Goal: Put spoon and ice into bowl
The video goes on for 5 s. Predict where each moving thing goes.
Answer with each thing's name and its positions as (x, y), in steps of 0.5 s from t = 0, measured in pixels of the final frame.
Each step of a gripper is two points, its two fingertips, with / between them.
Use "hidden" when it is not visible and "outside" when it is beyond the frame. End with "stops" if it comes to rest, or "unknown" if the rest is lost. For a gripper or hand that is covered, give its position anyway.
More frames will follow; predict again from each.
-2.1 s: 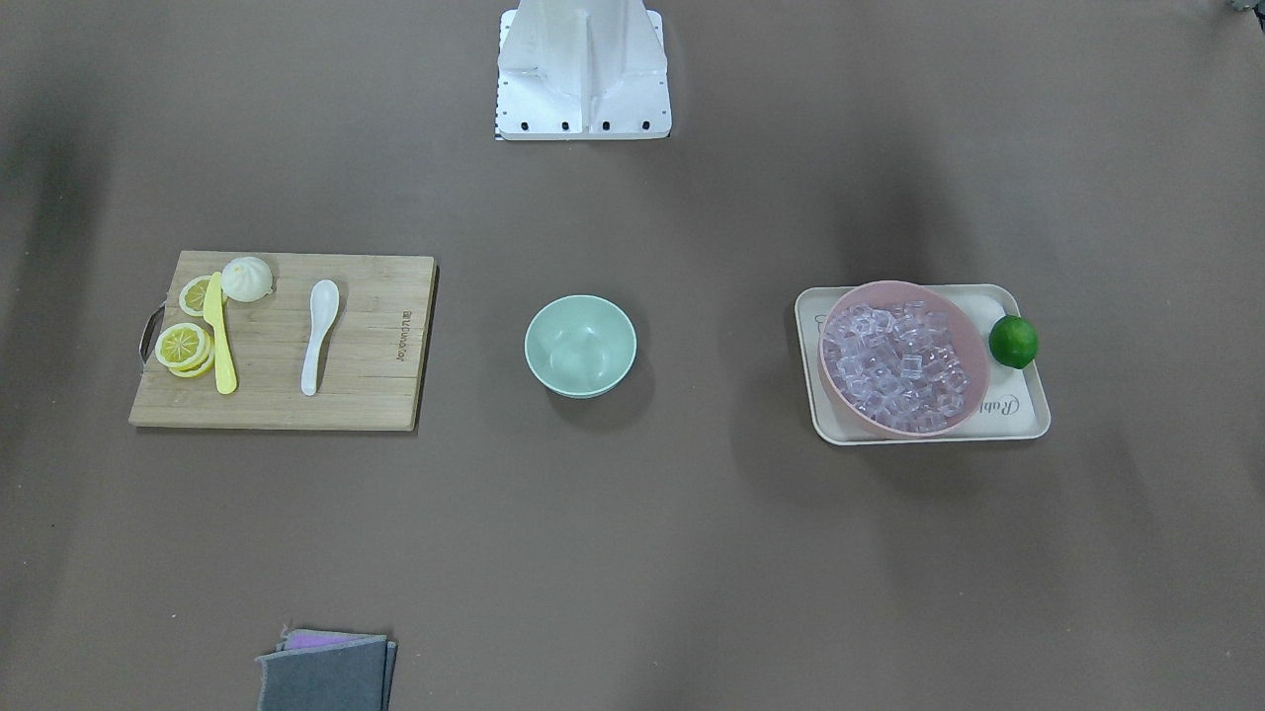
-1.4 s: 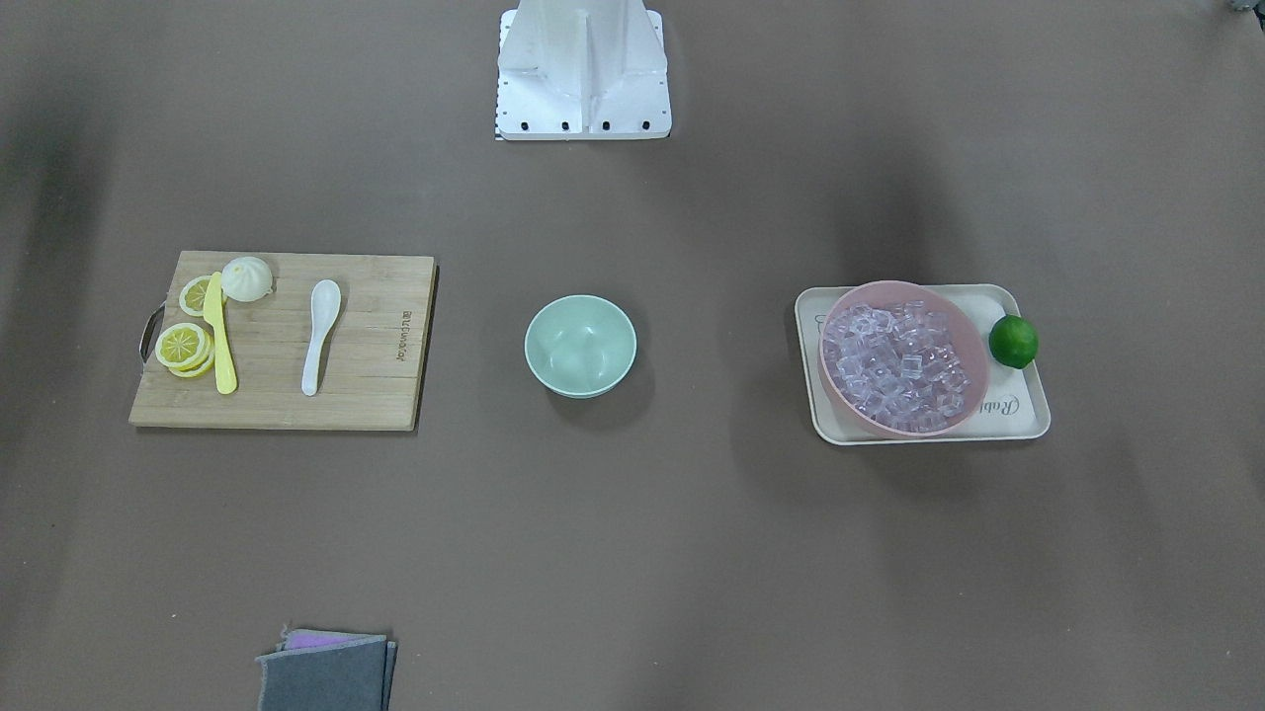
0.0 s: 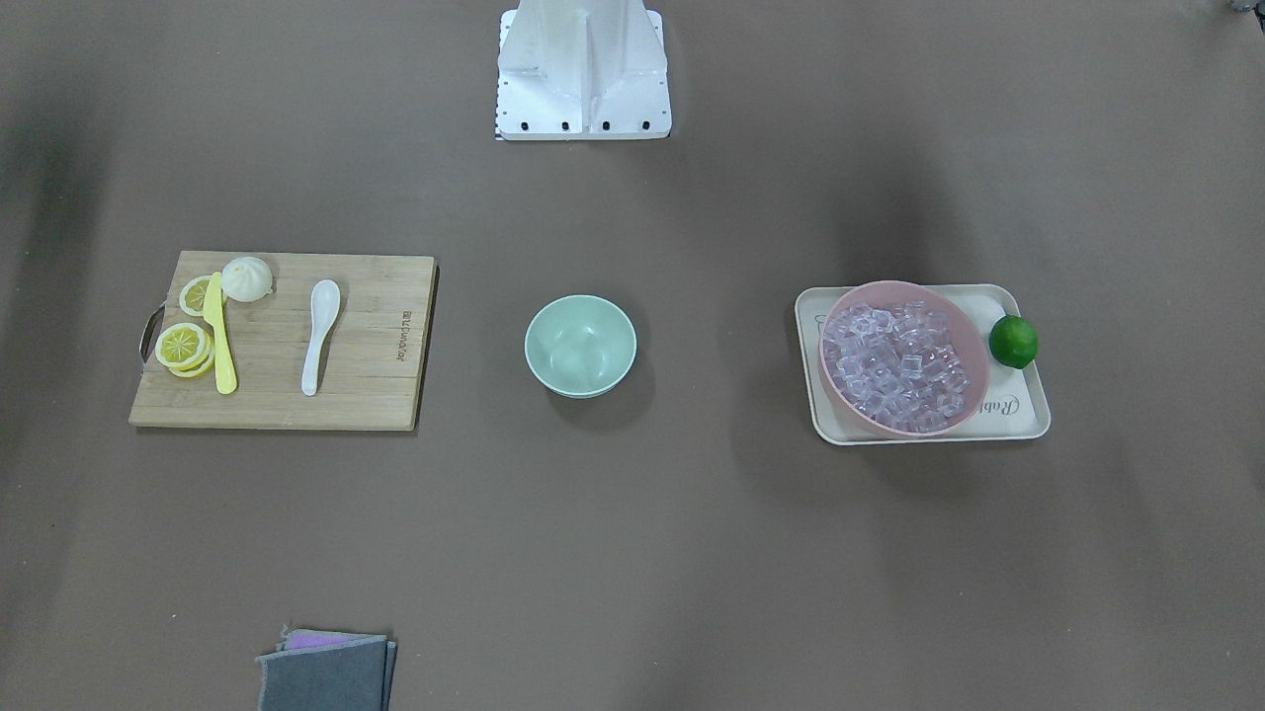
robot's left gripper: outside outside outside outside/(1262, 256) (1235, 288)/(1164, 276) (1147, 309)/(1075, 304) (1033, 325)/(960, 327) (968, 332)/(895, 334) (958, 331)/(886, 332) stops
robot's right gripper: outside outside outside outside (5, 302)/outside (184, 331)/(108, 346) (283, 329)/(220, 335) (320, 328)/(265, 332) (332, 338)/(281, 341) (337, 345)/(296, 347) (334, 347)/(305, 348)

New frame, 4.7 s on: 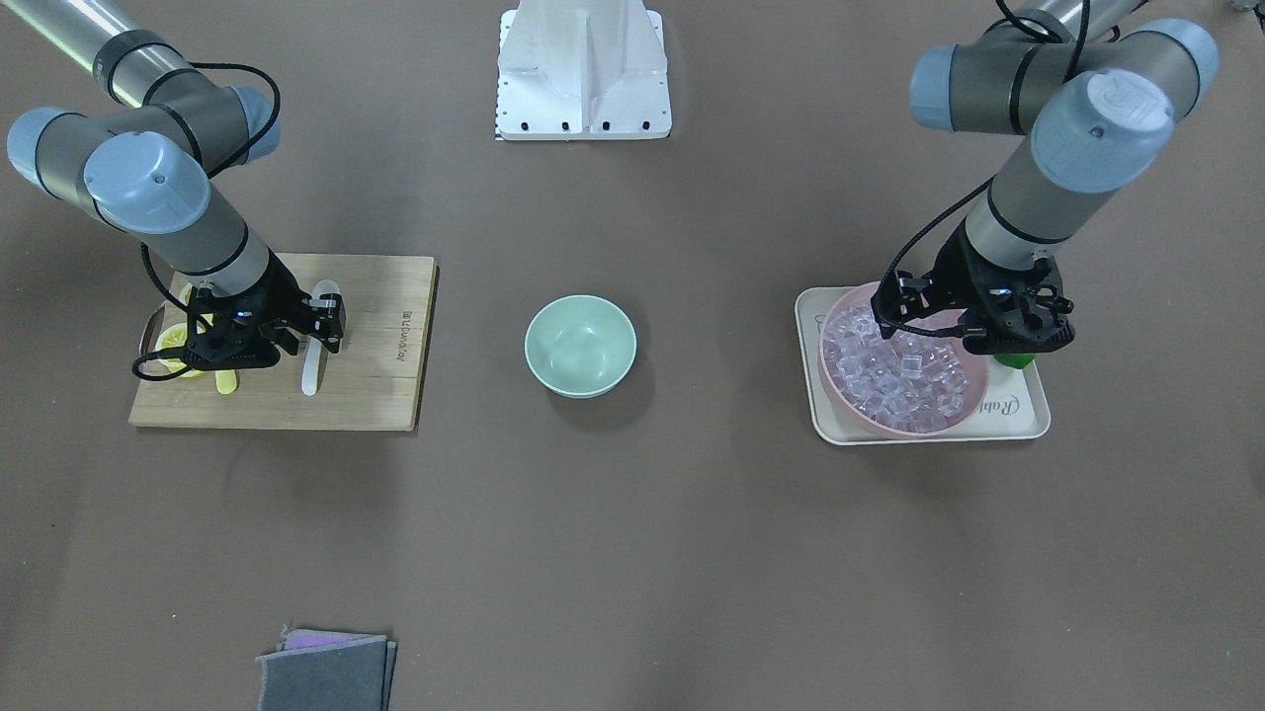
white spoon: (320, 330) (322, 330) (365, 333) (431, 337) (488, 343) (545, 348) (563, 356) stops
robot's left gripper: (958, 330)/(885, 332) (955, 331)/(883, 334) (952, 330)/(881, 332) (941, 329)/(873, 331) (935, 332)/(869, 333) (922, 347)/(858, 345) (904, 367)/(843, 364) (889, 372)/(834, 369) (888, 373)/(839, 371) (881, 369)/(836, 367) (877, 366)/(833, 363)
robot's right gripper: (338, 346)/(298, 348) (326, 348)/(313, 348) (361, 346)/(349, 346) (444, 358)/(433, 357) (515, 362)/(504, 359) (549, 371)/(539, 367) (557, 372)/(543, 367) (540, 371)/(479, 351) (476, 364)/(412, 346) (451, 370)/(387, 351) (374, 363)/(304, 350)

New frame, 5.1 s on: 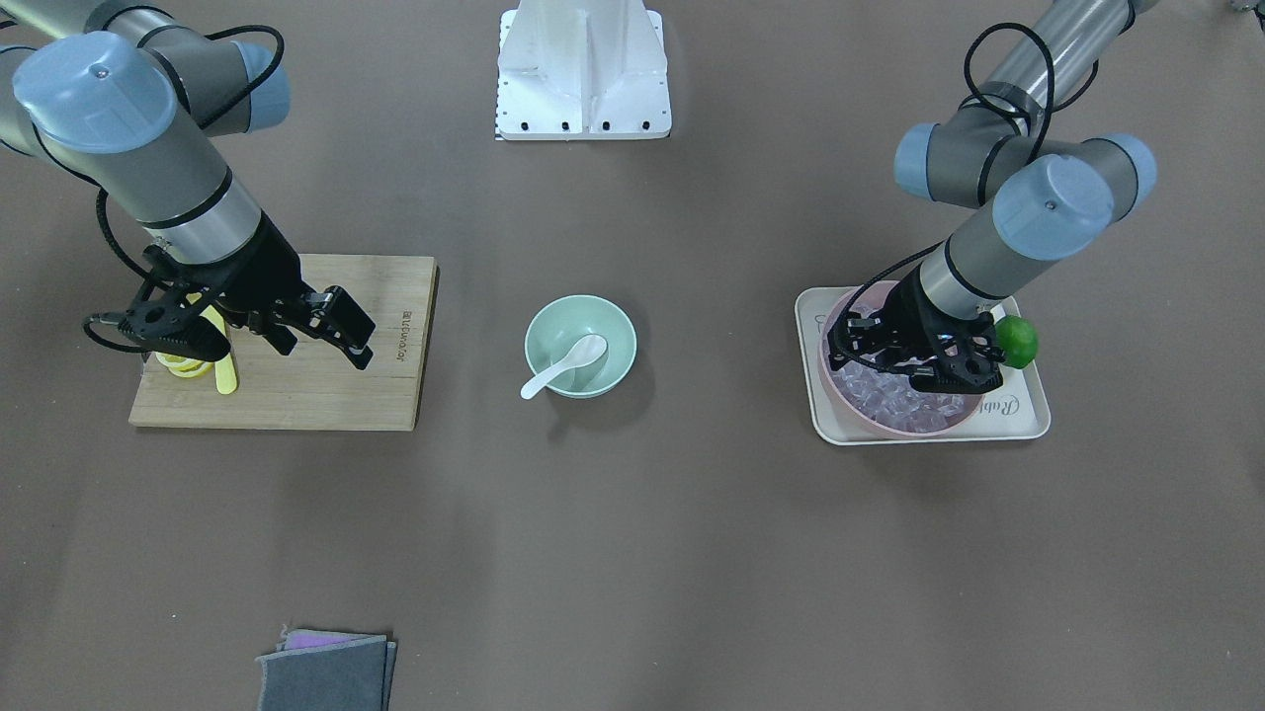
clear ice cube: hidden hidden hidden hidden (840, 346) (840, 346) (837, 343) (834, 339) (793, 337) (725, 337) (657, 336)
robot's left gripper: (876, 366)/(833, 363) (868, 365)/(829, 363) (850, 362)/(835, 361) (840, 359)/(836, 359) (843, 352)/(841, 352) (863, 352)/(833, 350) (853, 348)/(827, 346) (848, 346)/(827, 345) (851, 349)/(832, 347) (849, 357)/(828, 356) (713, 346)/(691, 347)
robot's right gripper: (364, 362)/(294, 349) (332, 362)/(261, 350) (291, 364)/(219, 353) (285, 363)/(214, 351) (283, 357)/(211, 347) (280, 358)/(209, 347) (278, 359)/(206, 349) (277, 359)/(206, 349) (277, 359)/(206, 349) (256, 360)/(183, 351) (153, 354)/(75, 352)

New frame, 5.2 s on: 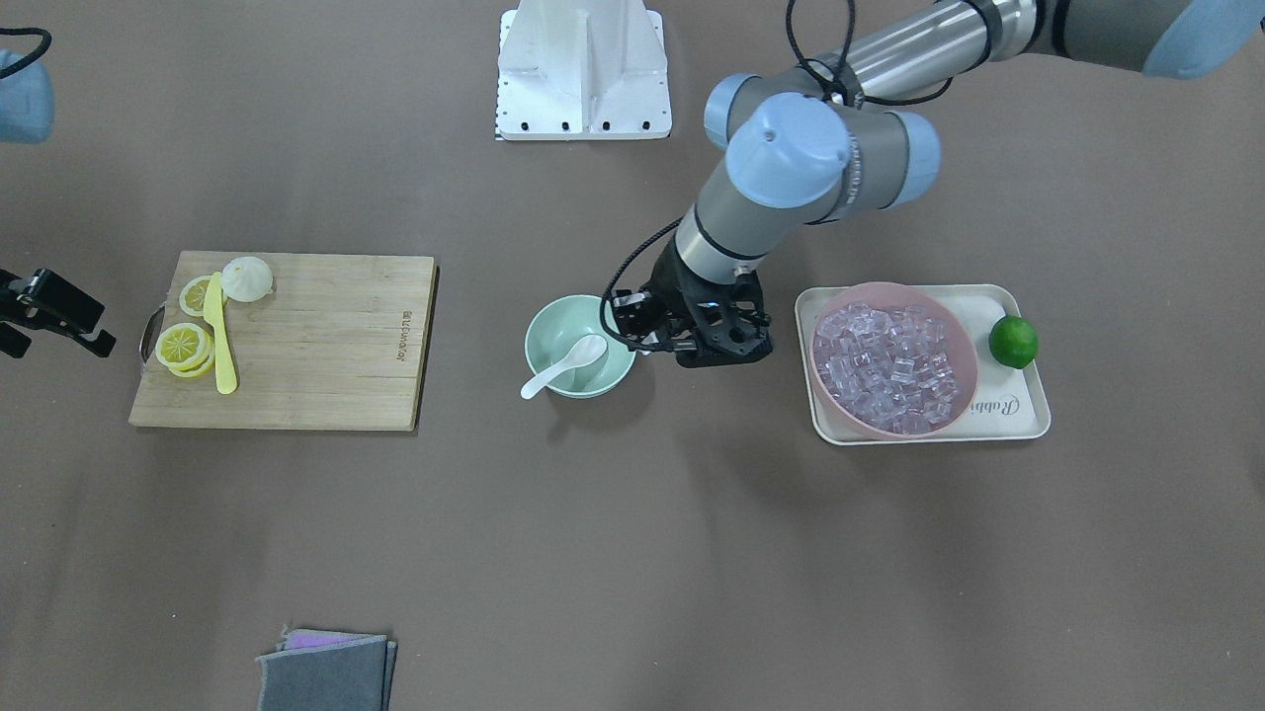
clear ice cube: (627, 336) (600, 343) stops
robot's left gripper: (654, 343)/(632, 344) (610, 331)/(571, 331) (737, 330)/(671, 331) (960, 343)/(892, 331) (1174, 335)/(1103, 316) outside/(1201, 307) outside/(1209, 285) outside/(1201, 257) outside/(1204, 262) outside/(1208, 263) outside/(1221, 266)
robot's right gripper: (107, 349)/(29, 349) (86, 344)/(7, 345) (83, 343)/(4, 345) (74, 343)/outside (6, 333)/outside outside outside outside outside outside outside

